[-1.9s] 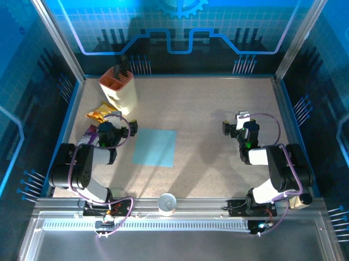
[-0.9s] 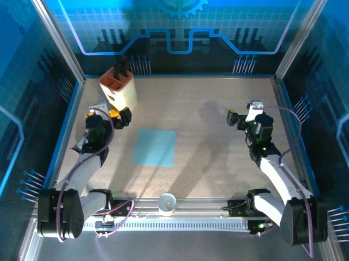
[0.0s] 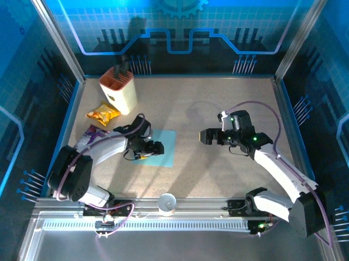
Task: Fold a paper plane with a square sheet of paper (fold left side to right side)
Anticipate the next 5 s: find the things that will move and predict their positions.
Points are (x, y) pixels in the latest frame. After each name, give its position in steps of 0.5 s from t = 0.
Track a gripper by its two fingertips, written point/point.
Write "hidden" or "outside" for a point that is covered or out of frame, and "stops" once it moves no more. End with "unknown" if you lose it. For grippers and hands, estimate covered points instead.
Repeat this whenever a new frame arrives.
light blue paper sheet: (155, 147) (157, 147) (181, 145) (184, 143) (184, 143) (184, 143) (185, 141) (186, 141) (194, 128) (191, 130) (189, 133)
robot's left gripper: (148, 157)/(161, 154) (155, 157)/(167, 154) (179, 154)/(191, 151) (177, 146)/(189, 142) (171, 148)/(177, 146) (171, 151)/(176, 149) (171, 151)/(177, 148) (168, 149)/(175, 146) (154, 136)/(163, 130) (165, 127)/(170, 127) (174, 131)/(174, 132)
robot's right gripper: (201, 136)/(217, 135) (202, 139)/(219, 137) (205, 140)/(222, 138) (203, 136)/(220, 134) (191, 131)/(207, 128) (187, 135)/(203, 131) (185, 141)/(197, 136) (189, 141)/(192, 140) (198, 129)/(199, 129) (196, 132)/(196, 131) (195, 133)/(195, 132)

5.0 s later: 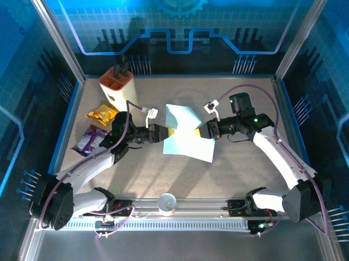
light blue paper sheet: (189, 133) (186, 138) (184, 149) (185, 151) (188, 149) (189, 148) (187, 148) (186, 148) (184, 149) (183, 149) (187, 149)
robot's left gripper: (173, 131)/(174, 132) (174, 135)/(174, 135) (169, 153)/(169, 153) (170, 152)/(170, 151) (173, 151)/(180, 148) (184, 150)/(193, 146) (184, 150)/(193, 147) (174, 145)/(184, 141) (168, 150)/(174, 148) (168, 150)/(168, 150) (176, 151)/(183, 149)
robot's right gripper: (195, 133)/(195, 132) (198, 131)/(205, 129) (198, 142)/(205, 142) (199, 151)/(199, 151) stops

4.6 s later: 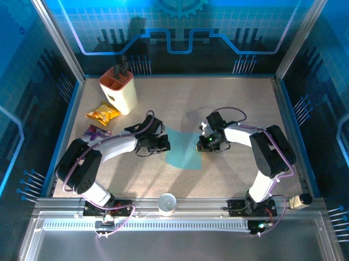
light blue paper sheet: (183, 149) (188, 149) (191, 148) (191, 148) (191, 148) (191, 148) (193, 151) stops
robot's left gripper: (169, 150)/(169, 149) (180, 150)/(187, 148) (189, 152)/(193, 151) (190, 151)/(190, 151) (189, 152)/(190, 152) (189, 152)/(189, 152) (181, 149)/(190, 148) (182, 153)/(191, 151) stops
robot's right gripper: (199, 151)/(199, 151) (199, 151)/(199, 151) (199, 151)/(200, 151) (200, 148)/(200, 148) (197, 144)/(203, 146) (192, 145)/(192, 145) (197, 149)/(198, 149) (198, 150)/(199, 150) (200, 147)/(204, 148) (210, 140)/(218, 141) (211, 140)/(218, 142)

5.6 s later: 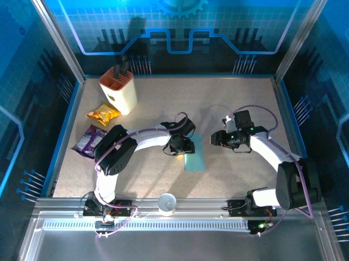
robot's left gripper: (182, 155)/(191, 154) (182, 155)/(191, 154) (182, 155)/(191, 154) (182, 155)/(191, 154) (182, 155)/(191, 154) (182, 155)/(191, 154) (182, 155)/(191, 154) (182, 155)/(192, 154) (183, 150)/(190, 149) (191, 152)/(192, 152) (187, 154)/(188, 154)
robot's right gripper: (211, 141)/(219, 143) (211, 142)/(219, 143) (211, 142)/(219, 144) (211, 142)/(219, 144) (211, 142)/(219, 144) (209, 144)/(214, 146) (197, 152)/(197, 152) (197, 154)/(197, 154) stops

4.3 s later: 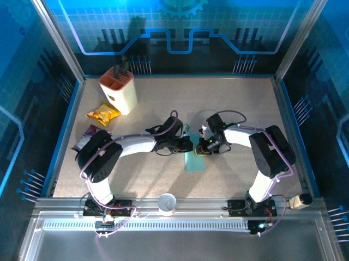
robot's left gripper: (192, 150)/(193, 150) (189, 154)/(189, 154) (184, 154)/(184, 153) (188, 154)/(188, 154) (189, 154)/(189, 154) (189, 154)/(189, 154) (189, 154)/(189, 154) (189, 155)/(189, 155) (186, 161)/(187, 161) (184, 168)/(185, 168) (182, 174)/(182, 174)
robot's right gripper: (197, 154)/(198, 154) (197, 155)/(198, 155) (197, 154)/(198, 154) (197, 154)/(197, 154) (197, 155)/(197, 155) (196, 153)/(196, 153) (189, 144)/(189, 144) (190, 147)/(190, 147) stops

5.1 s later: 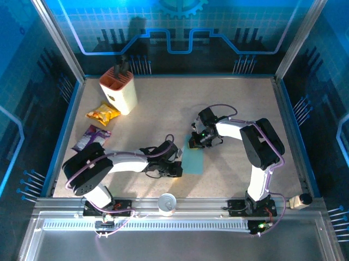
robot's left gripper: (181, 175)/(181, 175) (182, 162)/(183, 162) (186, 161)/(187, 161) (188, 162)/(188, 162) (188, 162)/(188, 162) (188, 162)/(188, 162) (190, 153)/(190, 153) (189, 152)/(190, 152) (188, 151)/(189, 151) (186, 146)/(187, 146) (186, 139)/(186, 139)
robot's right gripper: (190, 148)/(191, 148) (188, 147)/(189, 147) (188, 147)/(188, 147) (191, 140)/(191, 140) (197, 159)/(197, 159) (195, 162)/(196, 162) (196, 162)/(196, 162) (196, 162)/(196, 162) (196, 162)/(196, 162) (196, 160)/(196, 160) (196, 159)/(196, 159)

